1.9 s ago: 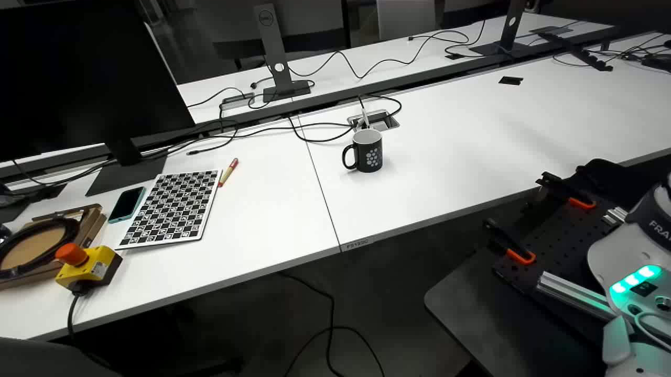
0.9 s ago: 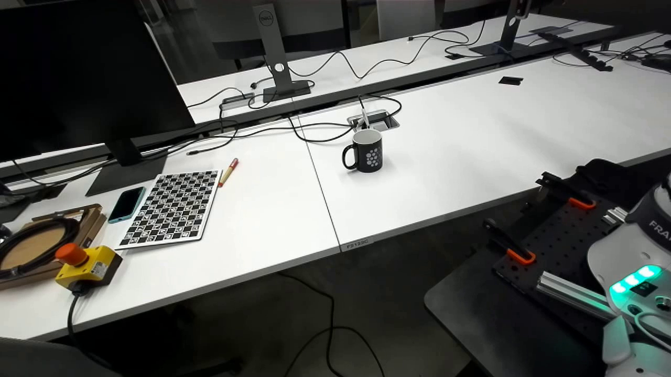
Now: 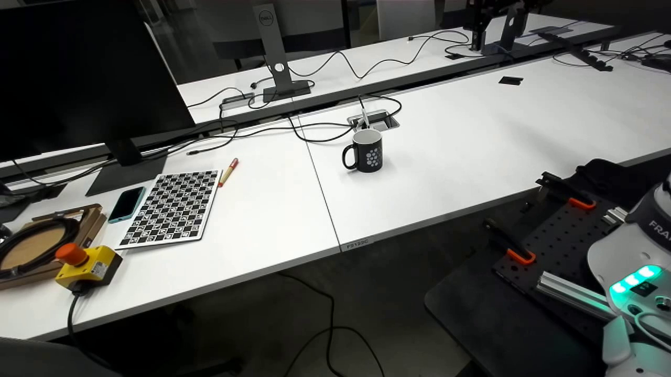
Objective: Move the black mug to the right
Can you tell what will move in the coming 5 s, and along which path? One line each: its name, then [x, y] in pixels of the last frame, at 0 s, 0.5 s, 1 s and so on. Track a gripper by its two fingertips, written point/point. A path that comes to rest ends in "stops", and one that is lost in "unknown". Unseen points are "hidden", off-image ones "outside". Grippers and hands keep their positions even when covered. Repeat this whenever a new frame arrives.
gripper: [514, 36]/[478, 52] [496, 41]/[462, 58] [473, 49]/[442, 59] [438, 60]/[410, 73] [411, 66]/[387, 84] [410, 68]/[386, 86] [398, 86]/[376, 105] [382, 99]/[360, 116] [391, 104]/[368, 120] [396, 121]/[372, 136] [393, 129]/[369, 142]

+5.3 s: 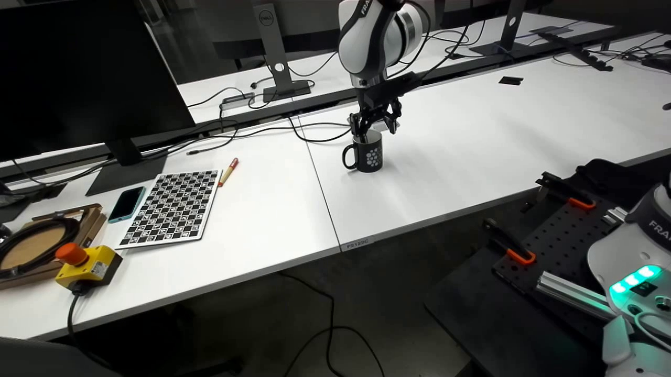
black mug: [365, 151] [365, 151] [364, 154] [371, 151] [383, 145] [389, 142] [392, 140] [416, 128] [431, 121] stops
gripper: [392, 133]/[367, 145] [388, 144]/[373, 152] [380, 148]/[377, 149] [382, 147]/[380, 148] [398, 139]/[396, 140] [404, 136]/[402, 138] [406, 136]/[403, 137] [433, 123]/[431, 124] [451, 117]/[448, 118] stops

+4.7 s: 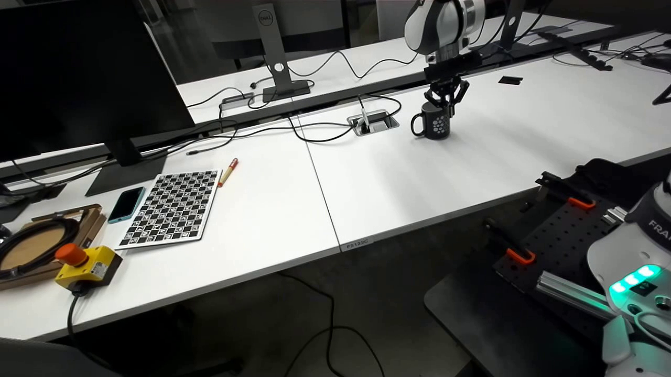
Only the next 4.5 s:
gripper: [451, 117]/[448, 118] [451, 117]/[448, 118] [451, 117]/[448, 118] [451, 117]/[448, 118] [459, 114]/[441, 119] [464, 109]/[435, 117] [465, 94]/[436, 101] [463, 78]/[433, 84] [455, 74]/[427, 82] [450, 69]/[425, 79]

